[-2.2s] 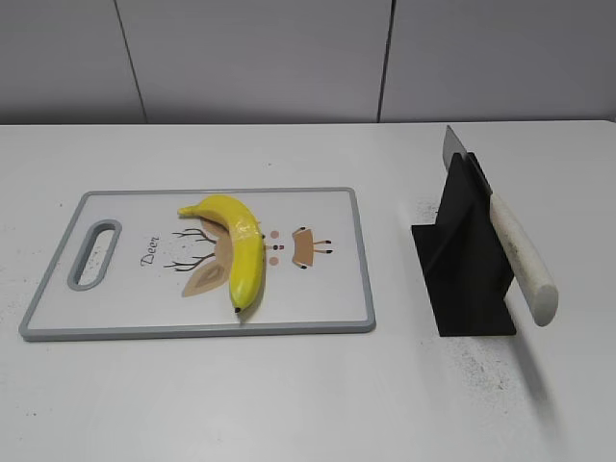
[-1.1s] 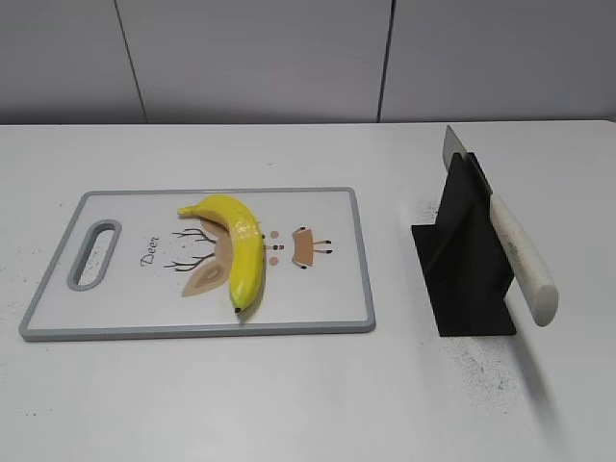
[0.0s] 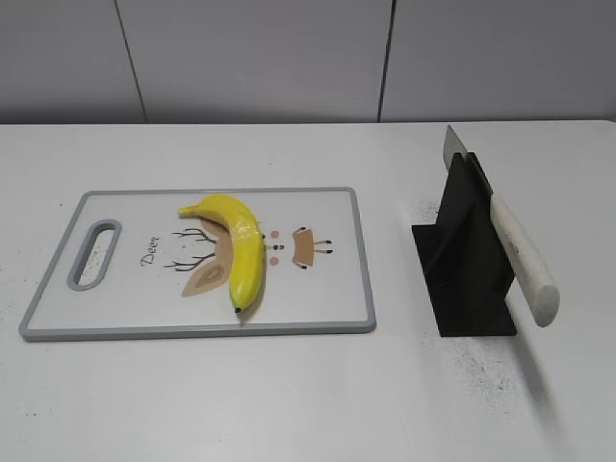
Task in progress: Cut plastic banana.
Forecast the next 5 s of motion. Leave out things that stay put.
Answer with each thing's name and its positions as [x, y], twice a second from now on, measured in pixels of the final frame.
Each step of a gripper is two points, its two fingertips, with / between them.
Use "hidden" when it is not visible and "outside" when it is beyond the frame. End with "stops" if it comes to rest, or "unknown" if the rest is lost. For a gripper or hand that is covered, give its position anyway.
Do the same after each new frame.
white-handled knife: [499, 218] [499, 218] [499, 218] [499, 218] [512, 187] [535, 133] [539, 79] [488, 45] [393, 65] [309, 105] [284, 118]
robot's left gripper: outside outside outside outside outside outside outside outside outside [136, 58]/[140, 119] [173, 96]/[173, 143]
robot's right gripper: outside outside [505, 244]/[576, 235] [487, 284]/[525, 284] [496, 274]/[515, 275] [527, 213]/[548, 216] [559, 119]/[581, 121] [522, 97]/[537, 89] [434, 96]/[438, 84] [392, 120]/[390, 108] [365, 126]/[362, 114]

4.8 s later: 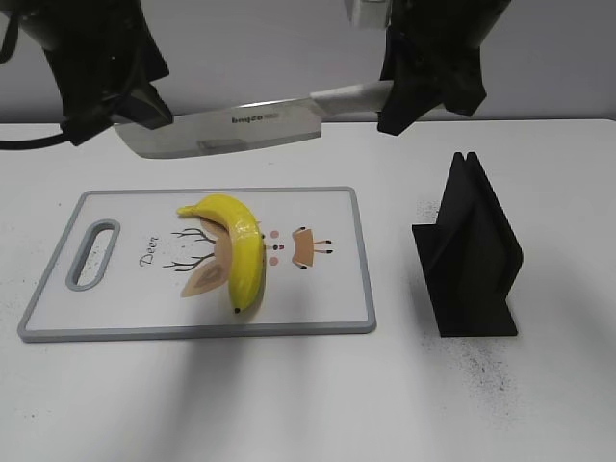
white-handled knife: [288, 118] [280, 118] [275, 137] [273, 174] [275, 222] [271, 166] [269, 144] [276, 150] [290, 145] [319, 116] [371, 105]
robot's left gripper: [163, 78]/[164, 133] [180, 129]/[180, 141] [188, 153]/[188, 153] [212, 240]/[212, 240] [217, 248]/[217, 248] [201, 195]/[201, 196] [194, 175]/[194, 176] [197, 141]/[196, 197] [147, 46]/[159, 116] outside/[5, 65] outside
robot's right gripper: [373, 128]/[371, 116] [357, 128]/[354, 115] [347, 139]/[345, 128] [348, 242]/[347, 232] [346, 245]/[345, 236] [345, 186]/[344, 175] [346, 165]/[345, 154] [347, 166]/[346, 155] [353, 166]/[353, 155] [363, 142]/[368, 133] [385, 123]/[398, 120]

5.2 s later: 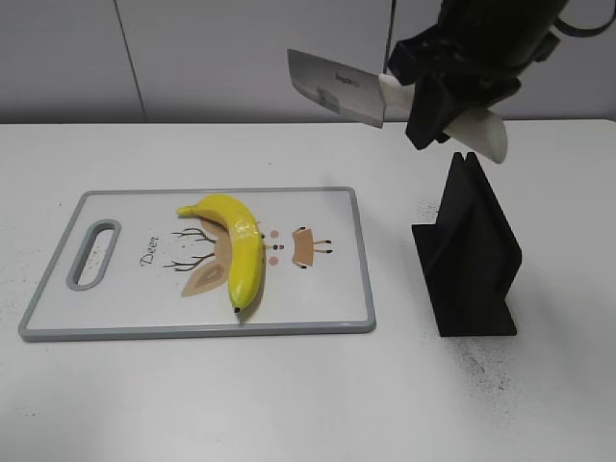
white-handled knife: [397, 104] [459, 144] [513, 171] [540, 191] [528, 204] [509, 225] [505, 226] stops
robot's right gripper: [409, 141]/[425, 139] [464, 190]/[482, 190] [529, 242]/[550, 244] [537, 233]/[559, 237] [519, 248]/[540, 251] [495, 268]/[515, 271] [465, 232]/[539, 238] [597, 136]/outside outside outside outside

